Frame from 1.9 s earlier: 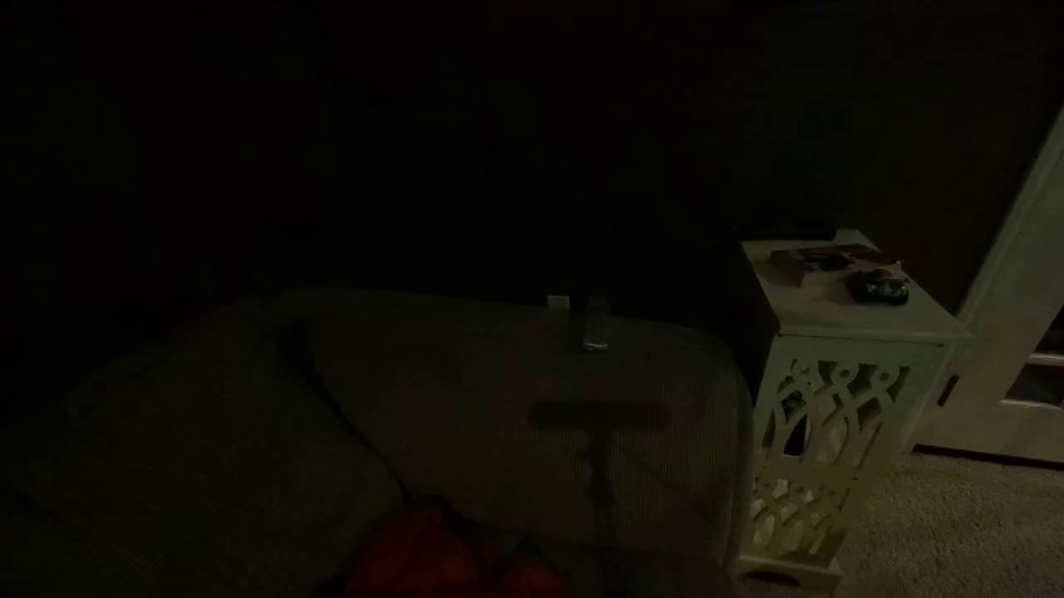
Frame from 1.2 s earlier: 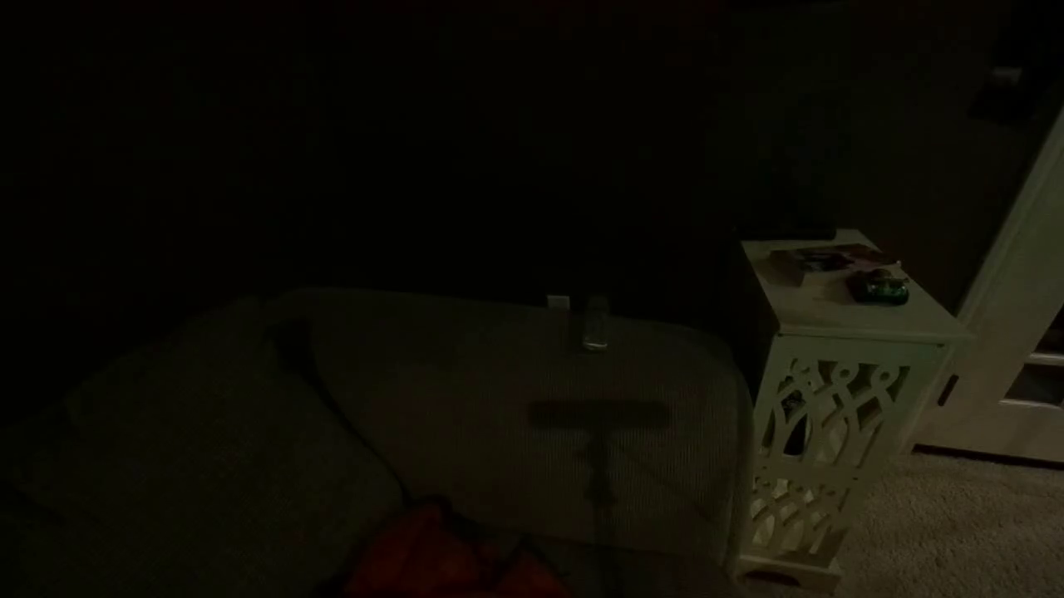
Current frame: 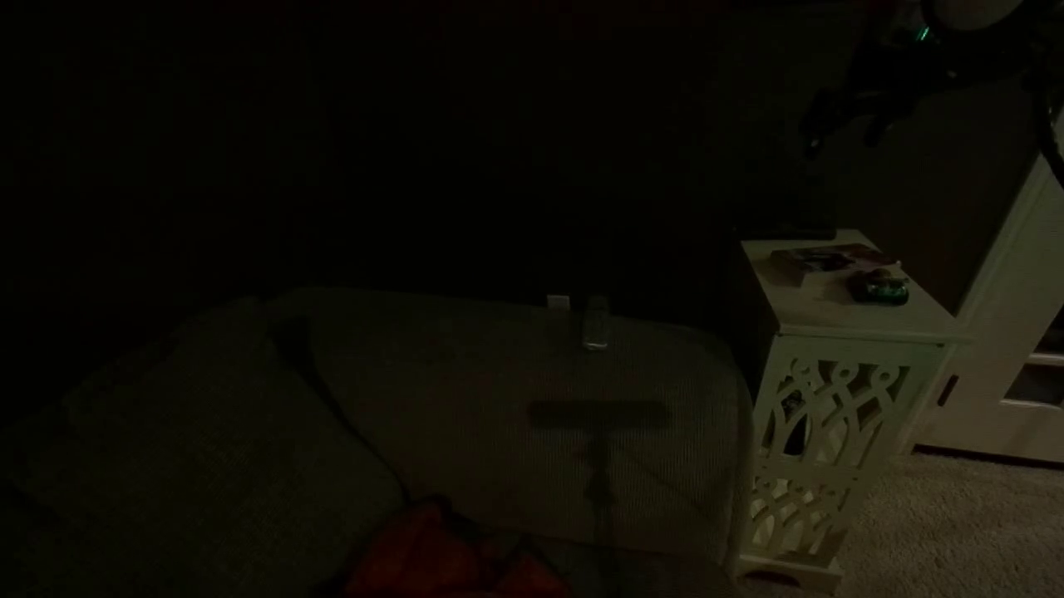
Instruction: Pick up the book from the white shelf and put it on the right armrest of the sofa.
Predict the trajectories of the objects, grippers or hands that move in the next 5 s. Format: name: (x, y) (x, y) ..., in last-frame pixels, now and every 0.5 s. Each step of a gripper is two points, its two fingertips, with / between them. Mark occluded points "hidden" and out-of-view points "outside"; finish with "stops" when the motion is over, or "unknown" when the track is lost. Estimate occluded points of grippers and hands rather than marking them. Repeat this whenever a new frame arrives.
paperback book: (833, 262) (833, 262) (833, 262) (833, 262) (833, 262) (832, 262) (831, 262) (823, 265) (814, 267) (804, 267) (793, 267)
gripper: (865, 145)/(811, 157) (888, 187)/(833, 211) (876, 211)/(825, 237) (865, 220)/(818, 246) (822, 240)/(780, 267) (818, 223)/(777, 248) (817, 237)/(781, 259) (798, 256)/(780, 267) (784, 259)/(781, 261) (757, 263)/(755, 264) (742, 268)/(740, 269)

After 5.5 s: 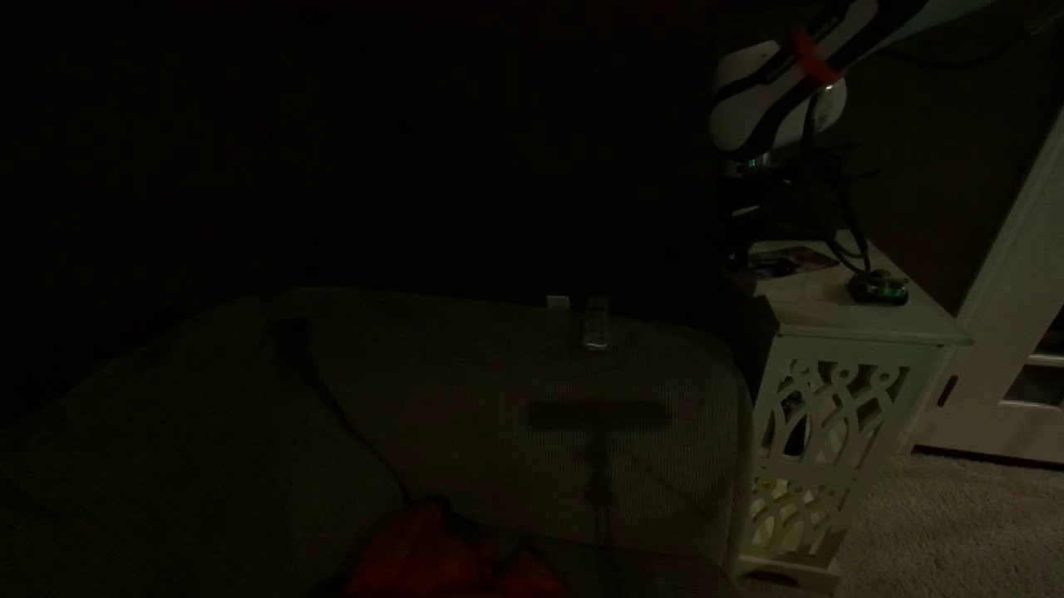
paperback book: (781, 267) (778, 267) (775, 267) (772, 267) hidden hidden hidden (803, 274) (798, 271) (766, 271) hidden
gripper: (744, 264)/(737, 267) (751, 258)/(726, 273) (731, 261)/(699, 295) (738, 238)/(709, 275) (751, 240)/(719, 276) (761, 256)/(727, 290) (768, 245)/(734, 275) (770, 254)/(746, 274) (762, 256)/(751, 265) (728, 255)/(717, 264) (673, 243)/(661, 253)

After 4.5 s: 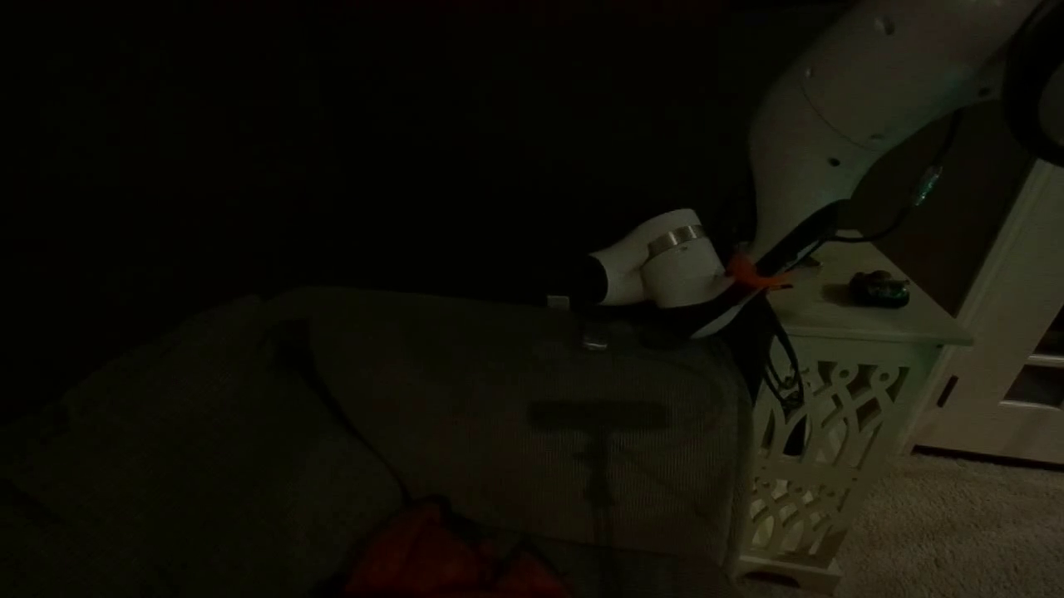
paperback book: (766, 271) hidden hidden hidden (668, 280) (666, 289) (663, 297) (652, 310) (642, 322) (643, 329) (644, 336)
gripper: (732, 255)/(722, 264) (676, 245)/(664, 254) (659, 238)/(646, 248) (665, 253)/(653, 263) (663, 241)/(653, 253) (664, 260)/(659, 276) (671, 276)/(667, 291) (647, 284)/(646, 301) (648, 315)/(649, 332) (652, 326)/(655, 343) (658, 366)/(671, 408)

